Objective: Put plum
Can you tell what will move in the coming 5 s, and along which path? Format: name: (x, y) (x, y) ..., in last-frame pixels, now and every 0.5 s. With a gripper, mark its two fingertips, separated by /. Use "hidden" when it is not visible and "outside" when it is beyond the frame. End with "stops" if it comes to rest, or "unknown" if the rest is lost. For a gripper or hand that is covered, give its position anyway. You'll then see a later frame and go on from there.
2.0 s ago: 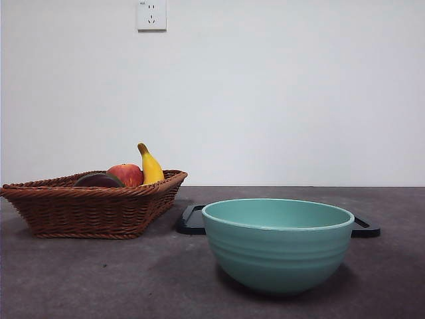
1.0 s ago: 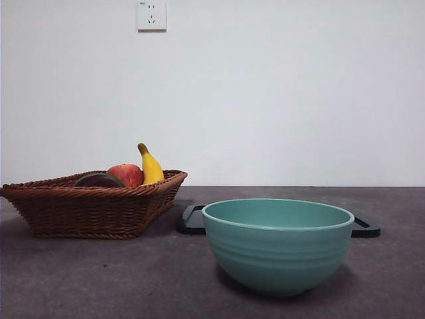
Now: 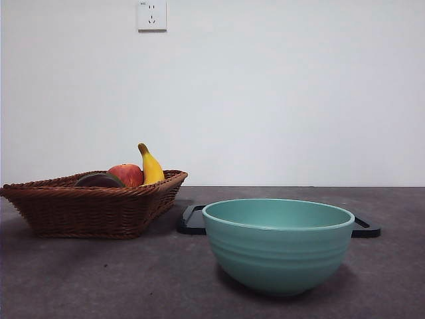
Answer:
dark red plum: (99, 195) (99, 195) (99, 195) (99, 195) (99, 195) (113, 124) (170, 72) (247, 110) (274, 203) (274, 235) (280, 237)
left gripper: outside outside (74, 148)/(122, 148) (79, 182)/(121, 184) (80, 197)/(112, 199) (93, 128)/(128, 128) (151, 93)/(188, 61) (223, 130)/(268, 102) (247, 211)/(297, 208) (248, 220)/(301, 221) (258, 163)/(310, 152)

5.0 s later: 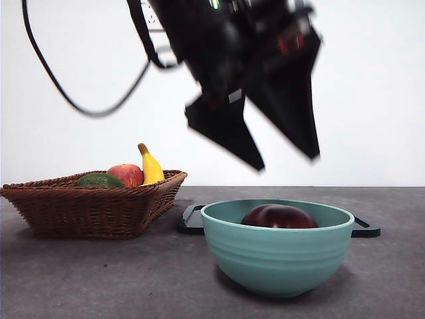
dark red plum: (280, 237) (283, 238) (278, 239) (279, 239) (278, 239) (278, 239) (278, 239) (278, 239) (278, 239) (287, 235) (278, 154)
teal bowl: (278, 247) (278, 247) (278, 247) (278, 247) (278, 247) (278, 247) (278, 247) (278, 247) (278, 247) (287, 242) (271, 161)
left gripper: (262, 169)/(315, 159) (161, 19)/(193, 0) outside outside outside outside outside outside outside outside outside
right gripper: outside outside outside outside outside outside (343, 91)/(381, 125) (309, 174)/(337, 184) (311, 218)/(326, 215) (318, 218)/(328, 213) (304, 146)/(310, 145)

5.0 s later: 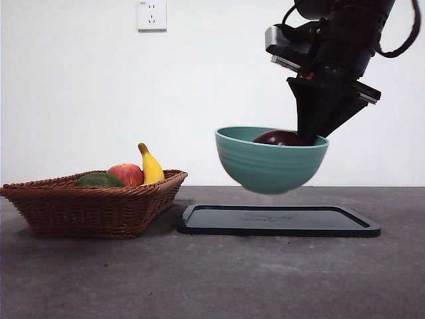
dark red plum: (279, 153) (264, 182) (264, 191) stops
teal bowl: (272, 159) (261, 186) (262, 196) (262, 200) stops
left gripper: outside outside outside outside outside outside outside outside outside (177, 30)/(205, 12) (225, 79)/(256, 56)
right gripper: (305, 145)/(311, 144) (290, 176)/(294, 175) (292, 117)/(310, 120) outside outside outside outside outside outside outside outside

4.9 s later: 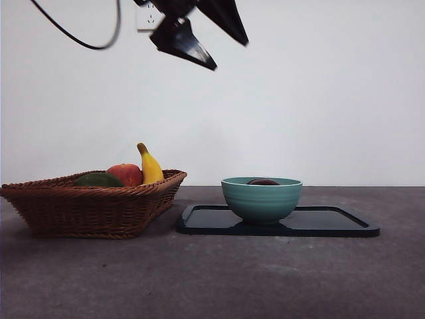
dark red plum: (264, 195) (264, 195) (264, 195) (264, 195) (264, 195) (264, 195) (267, 176) (253, 126) (203, 66) (153, 20) (108, 37)
left gripper: (215, 69)/(247, 45) (248, 102)/(279, 86) (255, 152)/(285, 146) (257, 181)/(286, 180) (256, 195)/(284, 195) (258, 197)/(281, 196) (260, 174)/(287, 176) (243, 124)/(272, 120) (193, 72)/(222, 58) (139, 25)/(169, 11) (93, 40)/(128, 26)

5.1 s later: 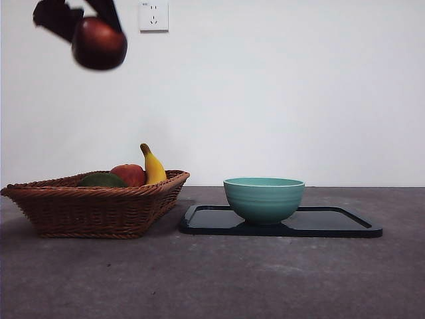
dark red plum: (99, 44) (98, 125) (93, 156) (90, 183) (92, 195) stops
left gripper: (84, 47)/(120, 33) (84, 123)/(119, 117) (81, 152)/(114, 151) (80, 178)/(113, 179) (85, 191)/(120, 192) (87, 197)/(125, 196) (74, 196)/(122, 191) (82, 147)/(123, 134) (61, 69)/(102, 48) (41, 9)/(74, 0) outside

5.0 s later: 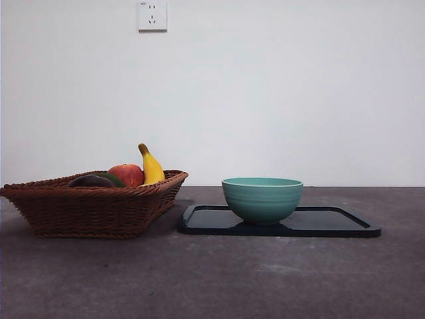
teal bowl: (262, 200) (262, 200) (262, 200) (262, 200) (262, 200) (262, 200) (266, 185) (278, 121) (291, 123) (287, 213) (284, 235)
right gripper: outside outside (362, 5)/(397, 32) (307, 109)/(342, 118) (282, 175)/(314, 181) (283, 187)/(300, 190) (295, 173)/(300, 174) (311, 107)/(318, 108) (331, 102)/(343, 103) (321, 190)/(334, 188) (315, 198)/(334, 199)

